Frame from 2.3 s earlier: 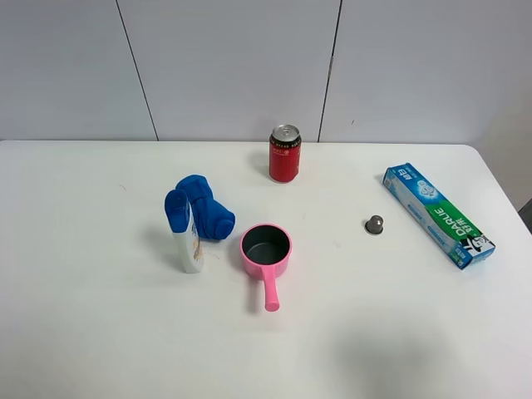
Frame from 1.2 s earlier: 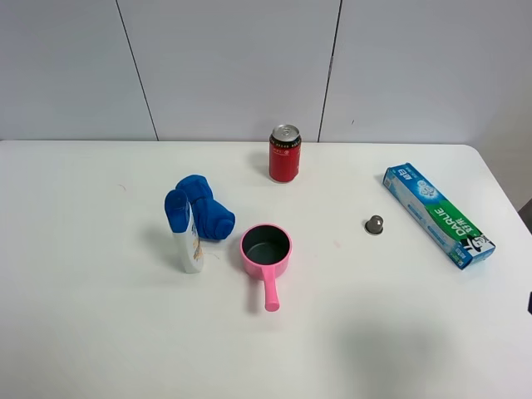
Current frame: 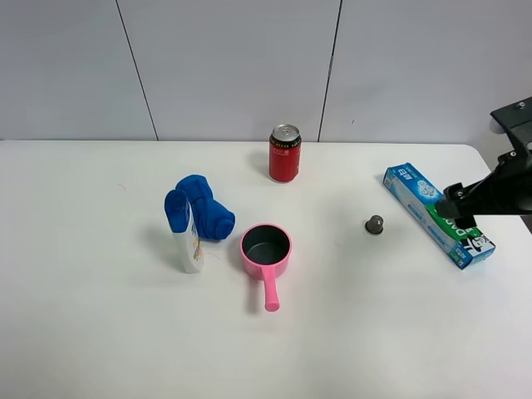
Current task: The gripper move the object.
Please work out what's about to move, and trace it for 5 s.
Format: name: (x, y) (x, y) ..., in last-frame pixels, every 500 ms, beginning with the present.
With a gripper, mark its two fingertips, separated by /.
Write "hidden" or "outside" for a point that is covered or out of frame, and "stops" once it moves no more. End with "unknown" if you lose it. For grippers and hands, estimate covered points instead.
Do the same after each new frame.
small dark metallic coffee capsule: (374, 224) (374, 224) (374, 224) (374, 224) (374, 224) (374, 224) (374, 224) (374, 224) (375, 225) (372, 226) (365, 203)
black robot gripper: (440, 214)/(446, 192) (417, 223)/(421, 202) (378, 204)/(382, 182) (359, 208)/(362, 182) (356, 224)/(357, 195) (356, 236)/(355, 208) (354, 243)/(351, 216) (359, 241)/(355, 215) (363, 235)/(355, 216) (355, 226)/(350, 217) (348, 204)/(344, 196)

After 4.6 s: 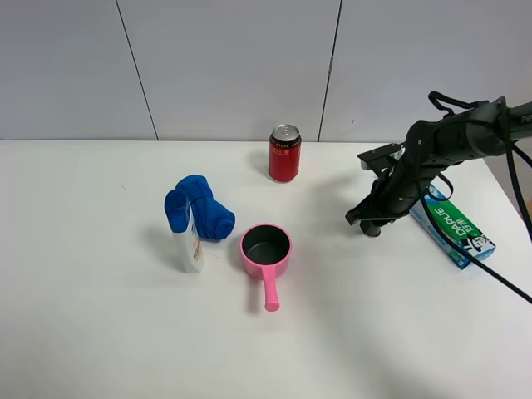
small dark metallic coffee capsule: (371, 227) (360, 195) (306, 196) hidden (265, 253) stops
black robot gripper: (352, 224)/(348, 216) (344, 198)/(339, 189) (274, 217)/(268, 209) (244, 235)/(237, 226) (253, 247)/(242, 238) (254, 238)/(241, 228) (270, 175)/(258, 165) (368, 158)/(357, 146) (517, 215)/(508, 198) outside outside

